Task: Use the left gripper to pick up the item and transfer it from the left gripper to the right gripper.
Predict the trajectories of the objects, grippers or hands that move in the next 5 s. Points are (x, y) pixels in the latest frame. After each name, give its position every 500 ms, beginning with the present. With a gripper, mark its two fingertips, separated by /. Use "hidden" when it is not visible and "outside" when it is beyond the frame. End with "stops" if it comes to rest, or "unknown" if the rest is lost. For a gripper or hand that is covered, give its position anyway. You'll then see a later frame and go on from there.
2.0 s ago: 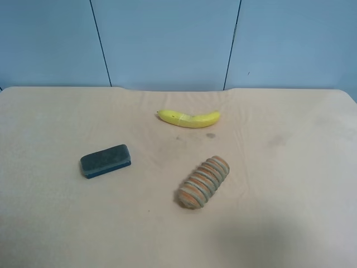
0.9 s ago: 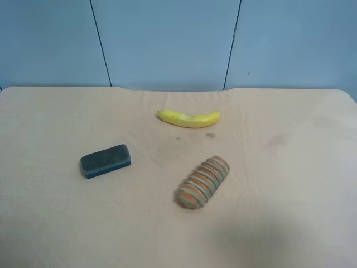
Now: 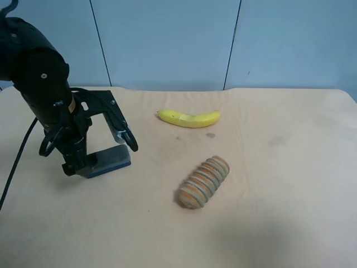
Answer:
dark blue board eraser: (105, 161) (105, 161) (105, 161) (108, 163) (106, 159) (100, 147) (99, 135) (111, 139) (125, 147) (128, 146) (132, 144)
left gripper: (94, 166)/(83, 141) (104, 174)/(93, 147) (114, 176)/(102, 149) (111, 171)/(103, 153) (107, 164)/(100, 149) (99, 152)/(93, 138) (96, 141)/(90, 126) (109, 143)/(102, 127) (123, 152)/(116, 135) (126, 152)/(118, 135) (129, 149)/(122, 132)

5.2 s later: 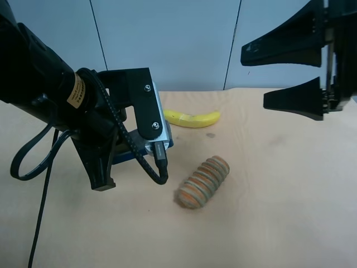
dark blue board eraser: (133, 143) (144, 128) (154, 108) (171, 113) (180, 113) (184, 112) (184, 114) (184, 114) (185, 116) (187, 118) (188, 120)
left gripper: (131, 149)/(123, 131) (138, 134)/(131, 118) (145, 114)/(139, 98) (162, 119)/(155, 102) (170, 120)/(163, 102) (173, 118)/(166, 101) (176, 144)/(157, 85) (102, 152)/(72, 85) outside outside outside
right gripper: (242, 57)/(264, 101) (202, 64)/(222, 110) (182, 70)/(202, 117) (179, 65)/(198, 113) (185, 78)/(198, 119) (187, 96)/(194, 119) (185, 101)/(191, 117) (185, 102)/(191, 117) (185, 103)/(191, 118) (186, 105)/(192, 120) (187, 107)/(193, 121)

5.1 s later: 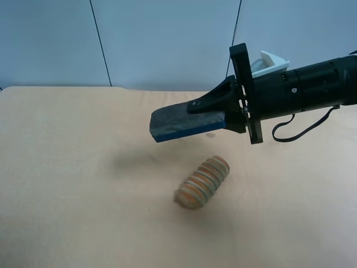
dark blue board eraser: (188, 120) (188, 120) (189, 120) (209, 111) (251, 99) (274, 109) (272, 119) (272, 126) (276, 135) (279, 142) (279, 142)
right gripper: (187, 108)/(194, 122) (187, 108)/(194, 122) (188, 108)/(194, 121) (206, 100)/(215, 113) (245, 90)/(257, 101) (267, 102)/(279, 111) (266, 113)/(277, 120) (267, 110)/(285, 117) (273, 95)/(305, 101) (281, 80)/(325, 85) (314, 77)/(356, 88)

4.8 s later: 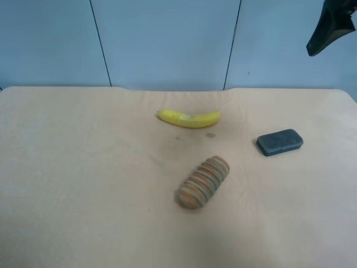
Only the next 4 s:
right gripper: (311, 55)/(356, 63) (321, 126)/(356, 142) outside outside outside outside outside outside outside

